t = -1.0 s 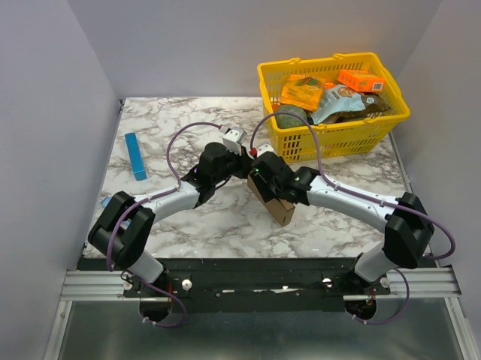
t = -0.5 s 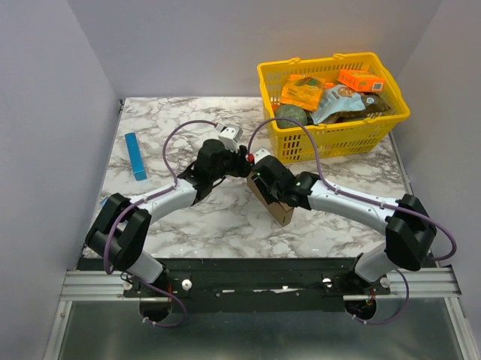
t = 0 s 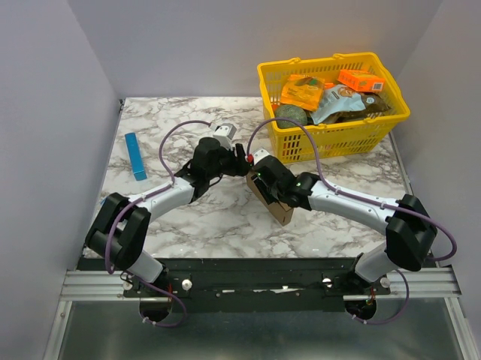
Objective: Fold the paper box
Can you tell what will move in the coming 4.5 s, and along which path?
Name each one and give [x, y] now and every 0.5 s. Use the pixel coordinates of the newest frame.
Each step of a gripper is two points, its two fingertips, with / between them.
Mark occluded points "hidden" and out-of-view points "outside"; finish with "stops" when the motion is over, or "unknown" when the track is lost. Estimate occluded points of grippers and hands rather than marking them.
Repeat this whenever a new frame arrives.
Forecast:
brown cardboard box: [271, 198] [271, 198] [271, 197] [271, 197] hidden hidden [268, 206] [281, 203] [291, 200] [292, 200]
robot's left gripper: [243, 161]/[254, 163] [250, 164]/[254, 164] [248, 166]/[251, 166] [236, 166]/[251, 167] [184, 155]/[205, 151] [176, 169]/[197, 166] [218, 197]/[233, 195] [254, 197]/[267, 197] [254, 190]/[270, 194] [170, 146]/[192, 141]
robot's right gripper: [266, 192]/[275, 186] [267, 192]/[275, 186] [266, 192]/[274, 186] [266, 193]/[274, 187] [272, 192]/[280, 186] [240, 205]/[260, 188] [254, 199]/[277, 188] [260, 191]/[285, 183] [266, 189]/[291, 182] [323, 146]/[348, 151]

